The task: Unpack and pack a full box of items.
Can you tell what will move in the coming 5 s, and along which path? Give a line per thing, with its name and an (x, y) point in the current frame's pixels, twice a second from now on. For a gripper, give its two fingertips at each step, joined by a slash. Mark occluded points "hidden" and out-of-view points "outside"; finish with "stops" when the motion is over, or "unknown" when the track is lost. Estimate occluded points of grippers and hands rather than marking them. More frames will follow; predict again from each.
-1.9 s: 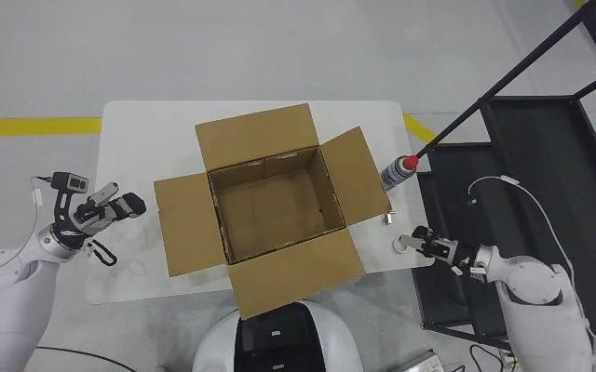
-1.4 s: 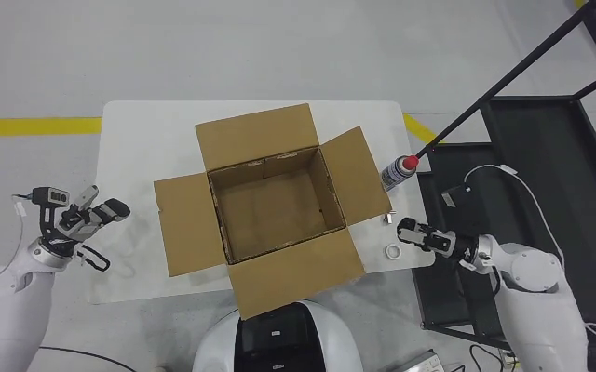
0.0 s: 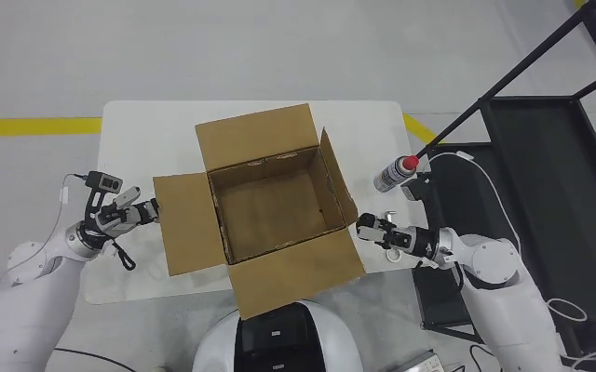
robot's left gripper: (172, 204)/(134, 190) (196, 202)/(158, 189) (217, 196)/(186, 183) (219, 195)/(189, 181) (240, 194)/(227, 182) (239, 192)/(238, 184) (235, 189)/(242, 185) (231, 187)/(239, 183) (188, 164)/(171, 154) (166, 154)/(151, 137) (185, 146)/(173, 122)
robot's right gripper: (360, 233)/(355, 223) (349, 245)/(349, 229) (390, 230)/(389, 216) (386, 219)/(392, 216) (360, 200)/(368, 200) (317, 233)/(330, 218) (303, 233)/(323, 219) (294, 226)/(318, 215) (338, 223)/(359, 213) (340, 266)/(360, 257) (327, 277)/(340, 265)

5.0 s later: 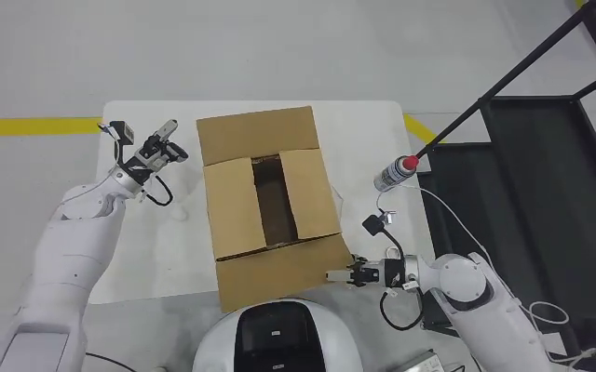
brown cardboard box: (272, 206) (270, 201) (271, 200) (272, 207) (273, 210) (273, 211) (273, 211) (273, 211) (273, 211) (265, 213) (251, 216)
clear packing tape strip: (337, 203) (336, 206) (337, 203) (338, 200) (339, 201) (339, 202) (339, 203) (339, 204) (339, 204) (333, 207) (322, 217)
robot's left gripper: (185, 146)/(173, 122) (199, 141)/(187, 116) (204, 135)/(181, 116) (216, 171)/(199, 162) (227, 201)/(217, 196) (231, 217)/(222, 210) (230, 223)/(228, 216) (231, 216)/(231, 195) stops
robot's right gripper: (327, 277)/(340, 265) (325, 276)/(334, 264) (328, 255)/(331, 250) (319, 222)/(331, 221) (314, 214)/(337, 210) (312, 212)/(337, 208) (332, 199)/(353, 193) (349, 224)/(369, 210) (330, 244)/(351, 229) (311, 244)/(334, 227) (294, 259)/(318, 240)

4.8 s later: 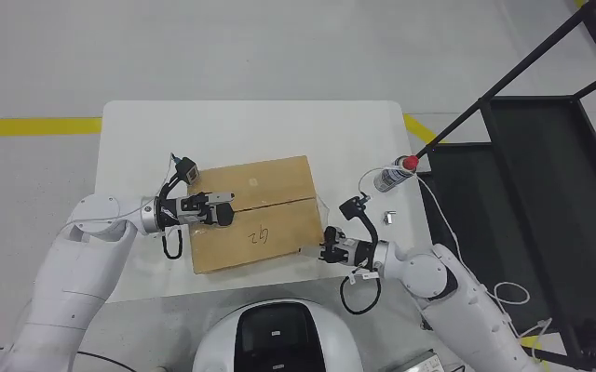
clear packing tape strip: (324, 213) (320, 222) (319, 227) (318, 231) (318, 236) (317, 242) (320, 230) (327, 206) (329, 205) (330, 209) (335, 208)
robot's left gripper: (232, 215)/(231, 195) (232, 215)/(231, 195) (203, 215)/(198, 192) (196, 215)/(191, 190) stops
robot's right gripper: (299, 251)/(322, 235) (294, 260)/(317, 241) (320, 239)/(340, 228) (309, 244)/(325, 236) (295, 238)/(312, 231) (290, 226)/(307, 229) (308, 192)/(321, 203) (331, 176)/(339, 191) (334, 194)/(343, 209) (324, 204)/(331, 226) (344, 186)/(342, 212)

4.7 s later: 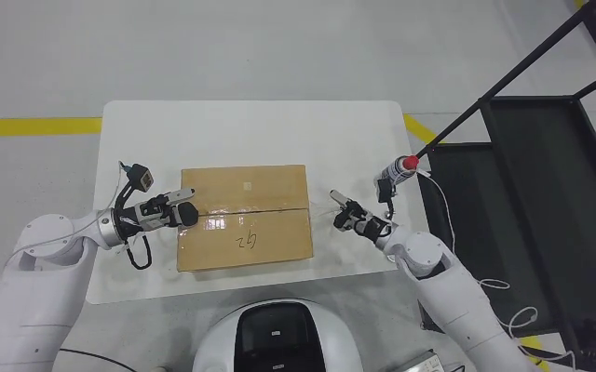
brown cardboard box: (245, 219) (245, 219) (245, 219) (245, 219) (245, 219) (245, 219) (255, 217) (270, 216) stops
clear packing tape strip: (331, 210) (336, 208) (340, 201) (338, 191) (327, 184) (322, 190) (328, 189) (331, 189) (324, 191) (315, 195) (305, 199)
robot's left gripper: (196, 215)/(191, 190) (196, 215)/(191, 190) (197, 214)/(192, 189) (194, 212)/(188, 186) (174, 202)/(153, 181) (159, 213)/(143, 186) (195, 215)/(188, 186) (215, 215)/(211, 187) (202, 214)/(193, 187) (195, 215)/(183, 189) (195, 216)/(183, 190)
robot's right gripper: (331, 190)/(335, 216) (341, 190)/(340, 211) (347, 191)/(347, 191) (337, 183)/(337, 183) (312, 186)/(312, 186) (315, 184)/(315, 184) (318, 185)/(319, 185) (318, 185)/(319, 185) (306, 190)/(306, 190) (292, 196)/(292, 196) (284, 198)/(286, 197)

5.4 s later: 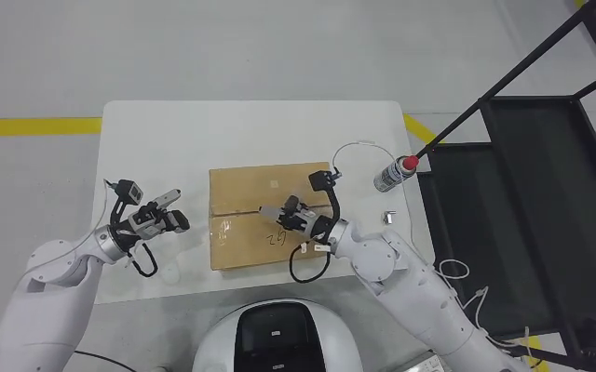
brown cardboard box: (272, 216) (268, 216) (257, 215) stops
clear packing tape strip: (297, 202) (289, 203) (271, 207) (262, 209) (255, 215) stops
robot's left gripper: (190, 216)/(177, 191) (180, 214)/(162, 190) (153, 211)/(125, 190) (155, 211)/(129, 190) (144, 212)/(116, 192) (141, 211)/(110, 192) (153, 204)/(124, 187) (206, 202)/(192, 188) (263, 212)/(265, 200) (302, 201)/(312, 184) (311, 213)/(328, 200)
robot's right gripper: (259, 210)/(285, 203) (248, 208)/(272, 206) (225, 206)/(250, 203) (207, 207)/(233, 203) (193, 205)/(223, 203) (202, 202)/(225, 204) (283, 212)/(290, 215) (328, 220)/(326, 222) (365, 223)/(356, 227) (375, 229)/(366, 233) (375, 230)/(366, 233)

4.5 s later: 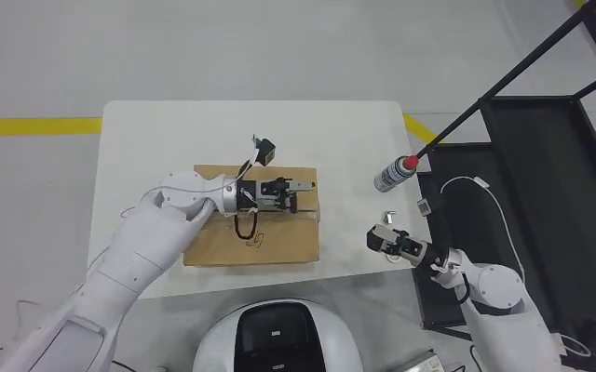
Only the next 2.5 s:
robot's left gripper: (302, 201)/(312, 184) (311, 213)/(328, 200) (275, 211)/(293, 200) (220, 206)/(222, 187) (176, 203)/(156, 187) (143, 199)/(115, 182)
robot's right gripper: (375, 229)/(366, 233) (375, 230)/(366, 233) (365, 231)/(358, 233) (358, 230)/(350, 231) (343, 230)/(337, 230) (339, 221)/(339, 221)

